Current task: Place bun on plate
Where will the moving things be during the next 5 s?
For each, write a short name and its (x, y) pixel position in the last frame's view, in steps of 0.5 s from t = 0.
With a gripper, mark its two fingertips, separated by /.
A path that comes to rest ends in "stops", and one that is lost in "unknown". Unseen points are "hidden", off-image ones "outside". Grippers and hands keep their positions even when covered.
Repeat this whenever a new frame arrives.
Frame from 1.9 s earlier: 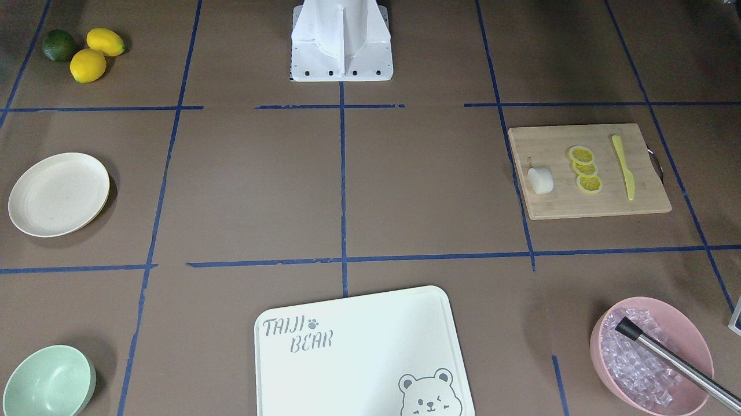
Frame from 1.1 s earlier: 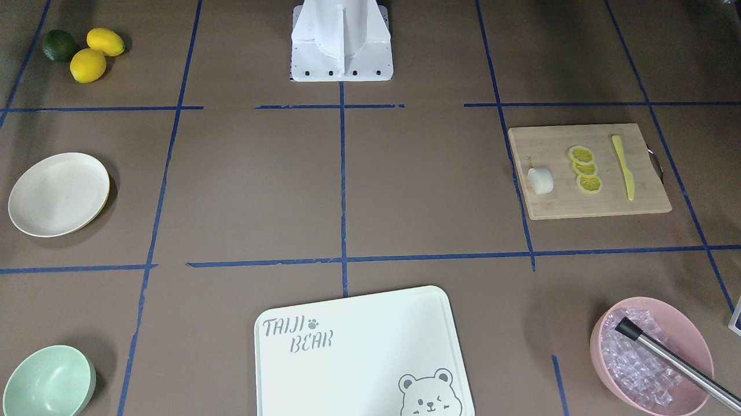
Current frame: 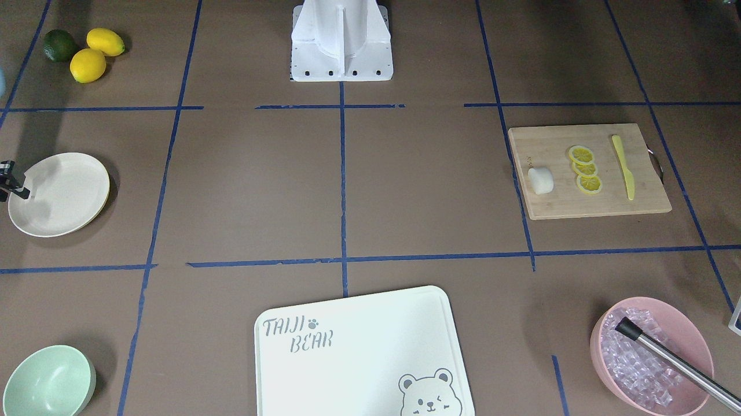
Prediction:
round white plate: (59, 194) (66, 190) (98, 192) (160, 204) (231, 203) (302, 201) (361, 200) stops
robot's right gripper: (35, 194)/(9, 197) (27, 195)/(24, 196) (46, 190)/(44, 191) (123, 206)/(121, 206) (237, 201)/(235, 201) (315, 186)/(313, 186) (319, 187)/(301, 184) (260, 196)/(217, 189) (106, 207)/(53, 209) outside outside

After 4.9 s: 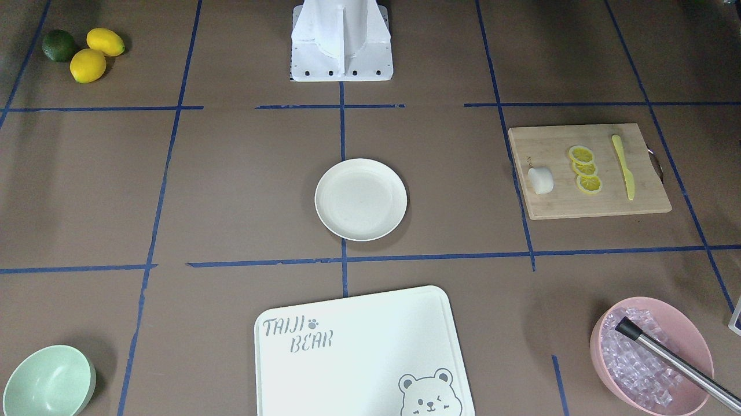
small white bun: (541, 180) (541, 180) (541, 180) (541, 180) (536, 179) (526, 177) (515, 175) (469, 179) (400, 186) (358, 191) (359, 192)
robot's left gripper: outside outside/(734, 166) (673, 184)/(632, 176) (579, 182)/(543, 182) (558, 182)/(524, 184) (544, 185)/(530, 186) (532, 180)/(524, 180) (457, 171)/(448, 173) (366, 181)/(357, 185) (367, 193)/(357, 198) (383, 185)/(347, 198)

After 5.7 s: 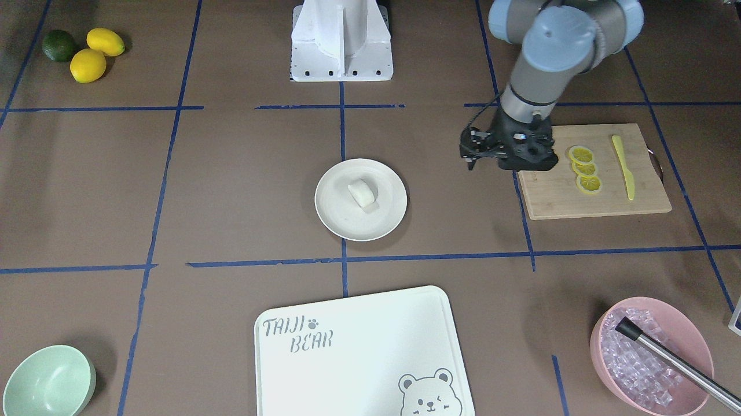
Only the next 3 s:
robot's left gripper: (514, 169)/(471, 167) (669, 167)/(623, 155) outside/(712, 128) outside/(740, 124) outside stops

